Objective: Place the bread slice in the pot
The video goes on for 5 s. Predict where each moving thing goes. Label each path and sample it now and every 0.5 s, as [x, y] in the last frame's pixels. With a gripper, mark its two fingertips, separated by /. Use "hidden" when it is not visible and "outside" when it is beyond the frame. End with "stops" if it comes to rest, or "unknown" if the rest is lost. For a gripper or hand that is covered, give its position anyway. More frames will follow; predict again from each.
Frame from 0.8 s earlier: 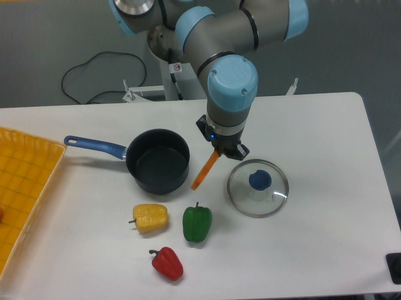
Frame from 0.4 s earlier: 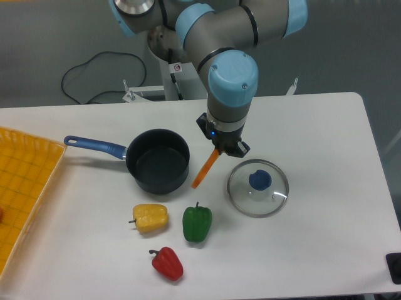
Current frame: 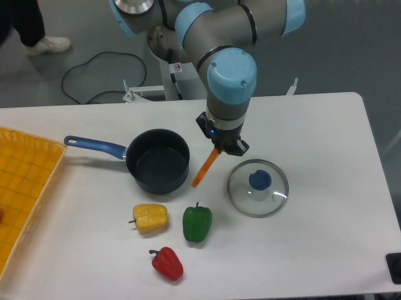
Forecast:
bread slice: [207, 164] [191, 154] [175, 144] [161, 140] [149, 142] [145, 147] [145, 150] [147, 151] [149, 153] [152, 154] [161, 158]
gripper: [220, 150]/[220, 150] [217, 146]/[217, 146] [197, 127]/[197, 127] [164, 126]/[164, 126] [154, 129]/[154, 129] [151, 135]/[151, 135] [152, 137]/[152, 137] [152, 139]/[152, 139] [154, 142]/[154, 142] [159, 143]/[159, 143] [171, 151]/[164, 145]

